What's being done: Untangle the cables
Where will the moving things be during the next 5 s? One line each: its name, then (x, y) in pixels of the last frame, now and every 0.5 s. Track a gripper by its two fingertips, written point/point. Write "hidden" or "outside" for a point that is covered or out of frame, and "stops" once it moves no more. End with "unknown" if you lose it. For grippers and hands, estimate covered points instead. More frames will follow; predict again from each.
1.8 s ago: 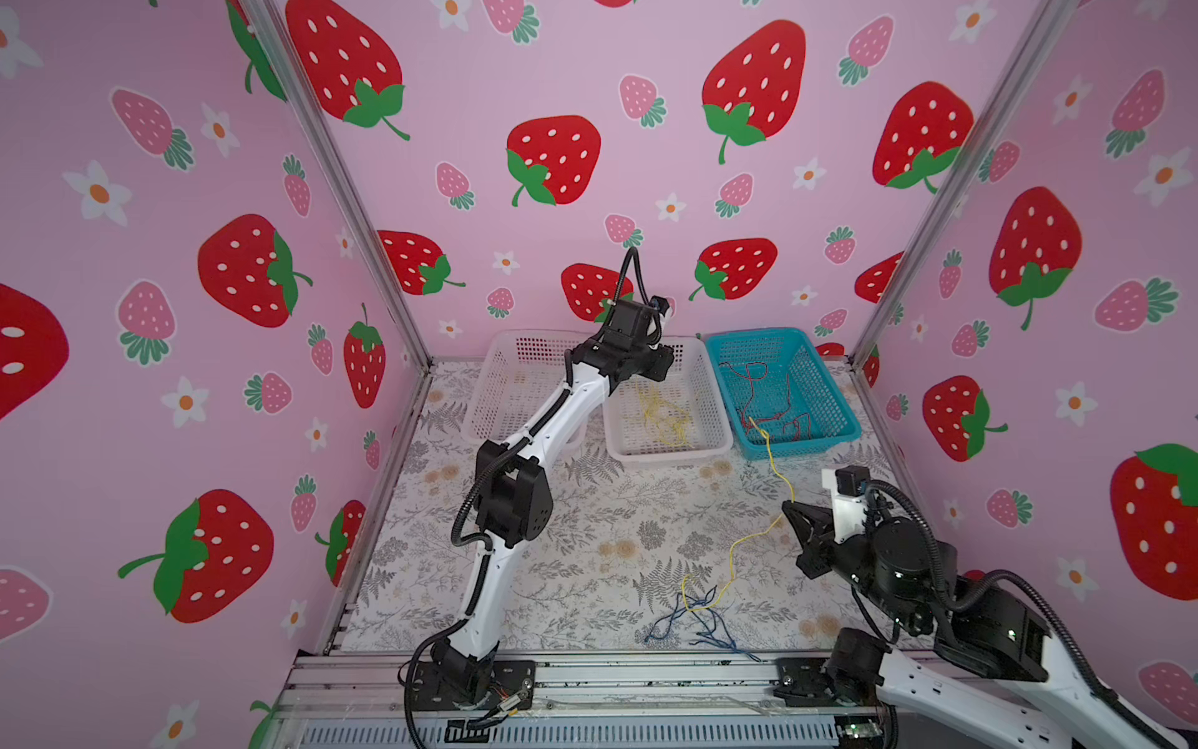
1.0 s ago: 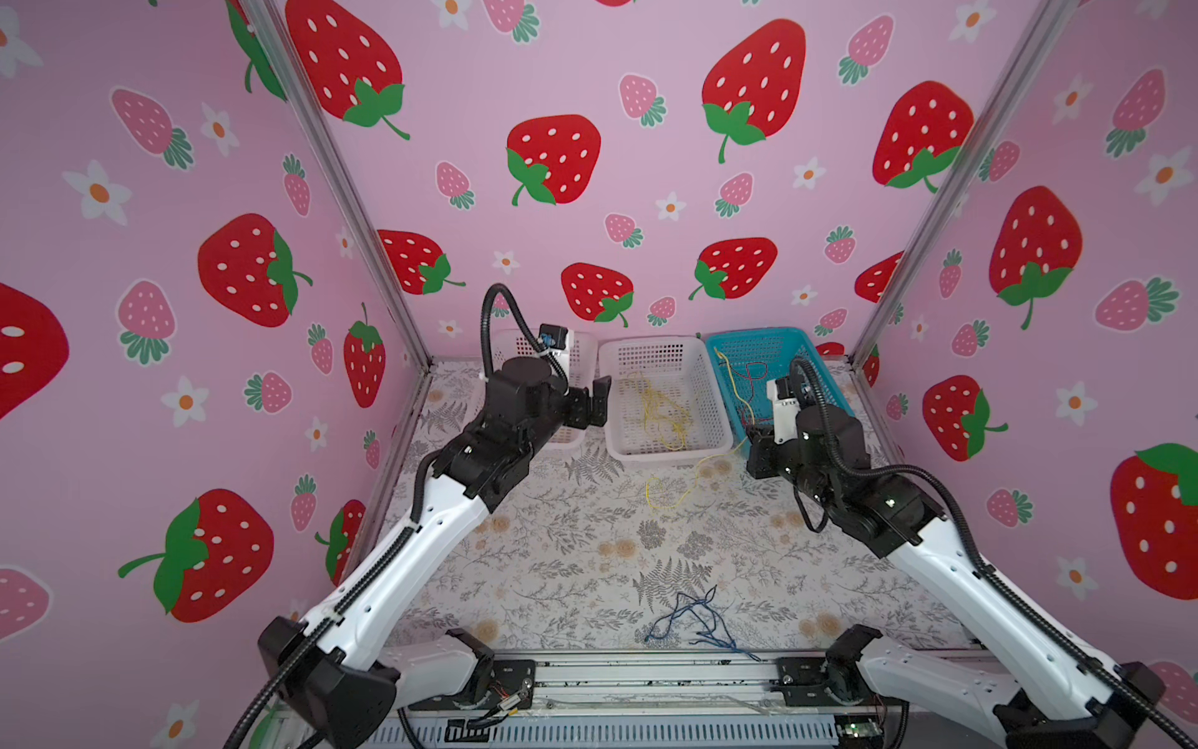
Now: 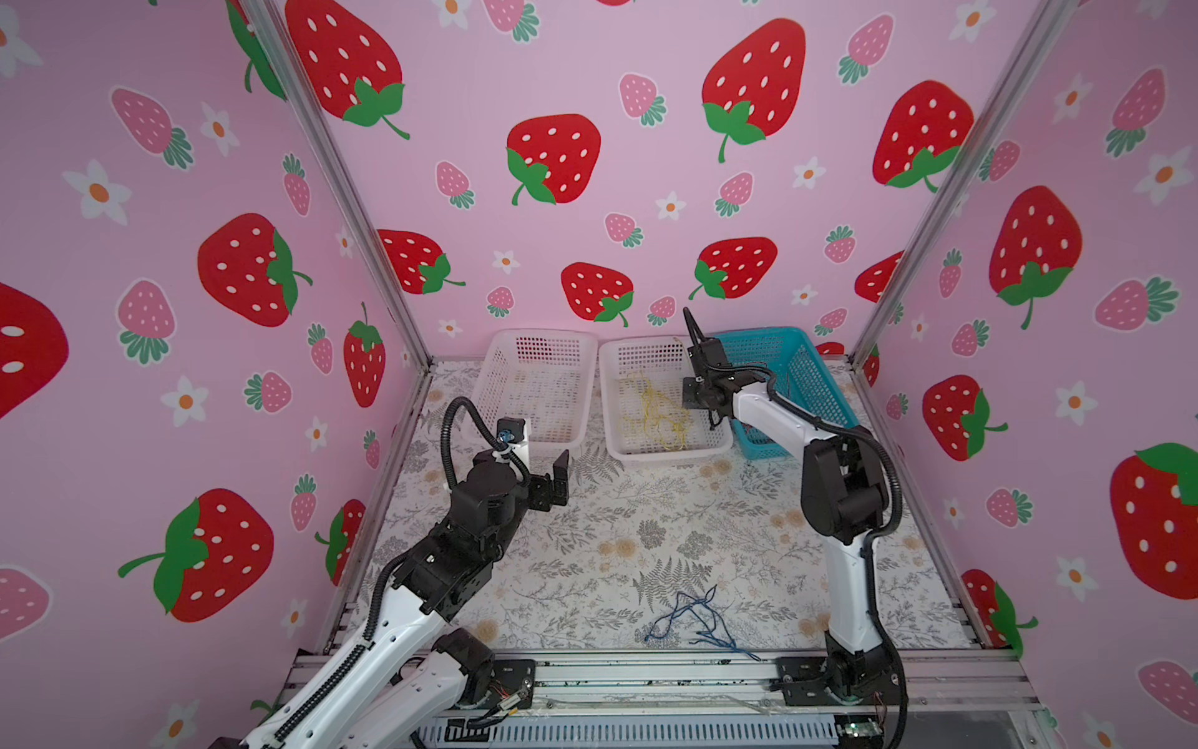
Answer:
blue cable: (689, 620) (689, 620) (689, 620) (689, 620) (684, 622) (673, 594) (657, 538) (642, 513) (643, 520) stops
blue cable: (704, 622) (704, 622) (704, 622) (704, 622) (700, 623) (687, 594) (667, 538) (659, 515) stops
robot's left gripper: (514, 446)/(566, 454) (515, 446)/(568, 454) (519, 450)/(571, 458) (517, 461)/(568, 470) (517, 471)/(567, 481) (517, 471)/(568, 481) (527, 474)/(576, 486) (567, 506)/(602, 511) (585, 499)/(606, 506) (597, 501)/(606, 509) (605, 513)/(612, 519)
robot's right gripper: (700, 391)/(700, 391) (694, 380)/(711, 381) (702, 481)/(723, 477) (708, 574)/(727, 570) (696, 589)/(713, 587) (702, 579)/(703, 578) (667, 509)/(669, 509) (672, 490)/(672, 489) stops

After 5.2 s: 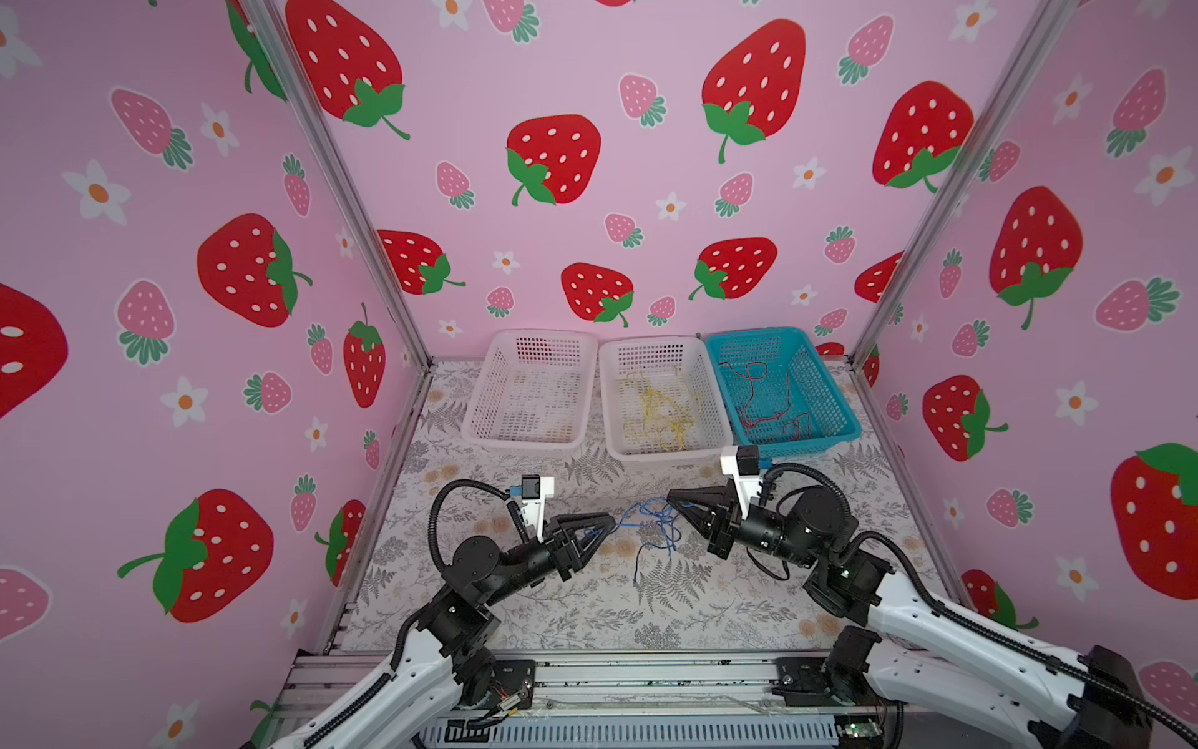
blue cable: (646, 526) (641, 523) (636, 521) (633, 518) (637, 516) (653, 510) (645, 503) (601, 493) (575, 480) (565, 425) (526, 401)
blue cable: (661, 522) (667, 529) (673, 536) (678, 542) (680, 546) (677, 545) (687, 520) (727, 498) stops
robot's left gripper: (608, 516)/(613, 521) (613, 521)/(613, 522) (605, 513)/(606, 513) (595, 502)/(595, 503) (598, 496)/(598, 497) (623, 482)/(623, 482) (619, 490)/(619, 490) (576, 512)/(576, 513) (544, 493)/(545, 494) (567, 425)/(568, 425) (525, 360)/(526, 360)
robot's right gripper: (669, 496)/(670, 495) (669, 495)/(670, 494) (677, 505)/(678, 504) (693, 520)/(693, 519) (692, 527)/(692, 526) (687, 520)/(688, 519) (692, 487)/(693, 487) (731, 462)/(732, 462) (743, 488)/(744, 488) stops

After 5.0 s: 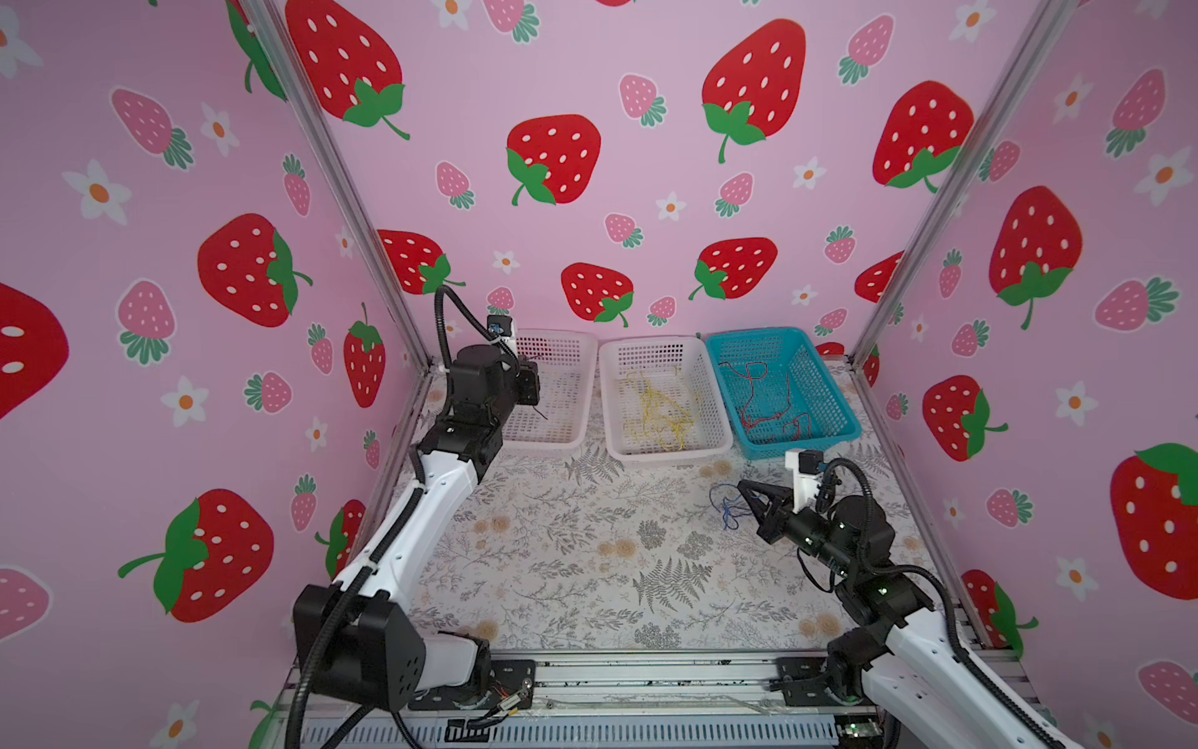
blue cable: (730, 504) (726, 507) (724, 509) (716, 498) (696, 468) (636, 441) (590, 423) (546, 407) (544, 415) (542, 423) (541, 429)
robot's left gripper: (524, 359)/(525, 359) (528, 369)/(533, 369) (522, 368)/(542, 369) (518, 365)/(546, 365) (475, 372)/(523, 359) (439, 464)/(488, 442) (437, 489)/(485, 466) (435, 490)/(484, 467) (436, 490)/(484, 467) (439, 491)/(487, 468) (450, 493)/(497, 472)
robot's right gripper: (740, 484)/(741, 484) (737, 488)/(738, 487) (736, 489)/(737, 488) (734, 489)/(734, 489) (706, 446)/(707, 446) (629, 392)/(630, 392) (553, 353)/(554, 353) (543, 387)/(544, 387) (534, 380)/(547, 374) (574, 309)/(614, 285) (711, 411)/(762, 398)

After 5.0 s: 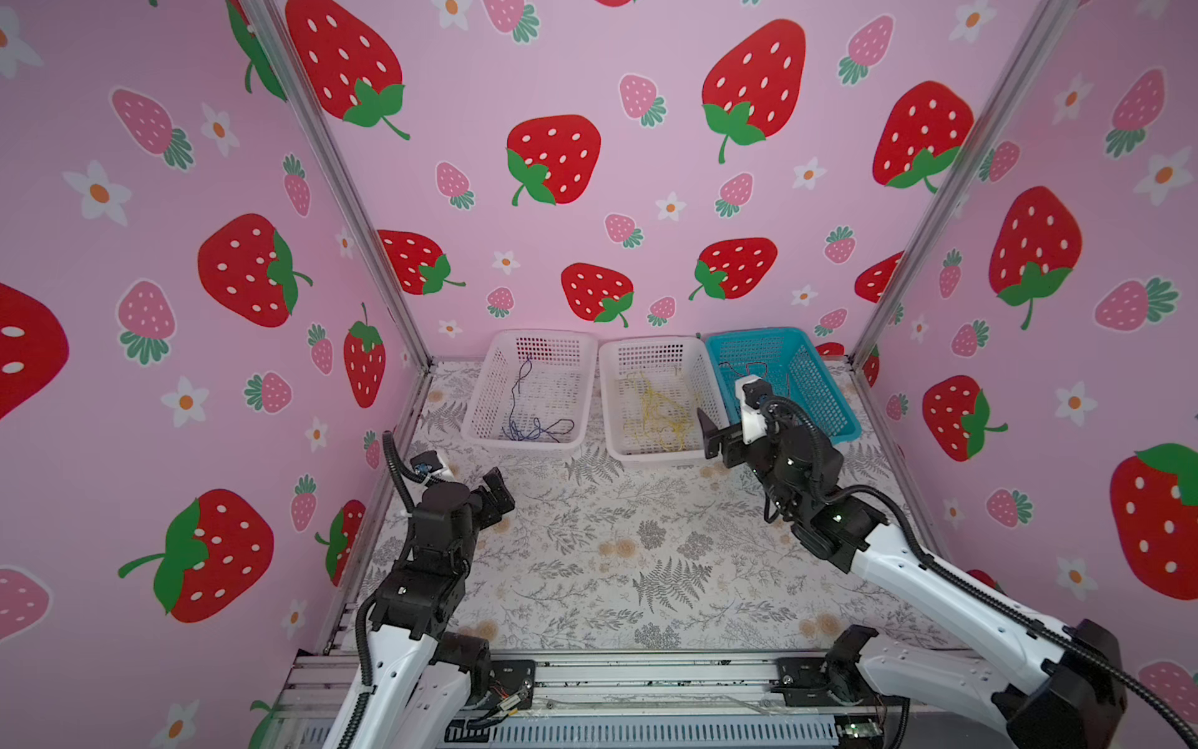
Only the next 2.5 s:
robot's left gripper: (449, 493)/(497, 472) (459, 487)/(507, 472) (456, 481)/(502, 470) (464, 471)/(508, 462) stops
robot's right gripper: (700, 406)/(750, 390) (794, 447)/(847, 458) (815, 456)/(864, 473) (805, 453)/(853, 465) stops

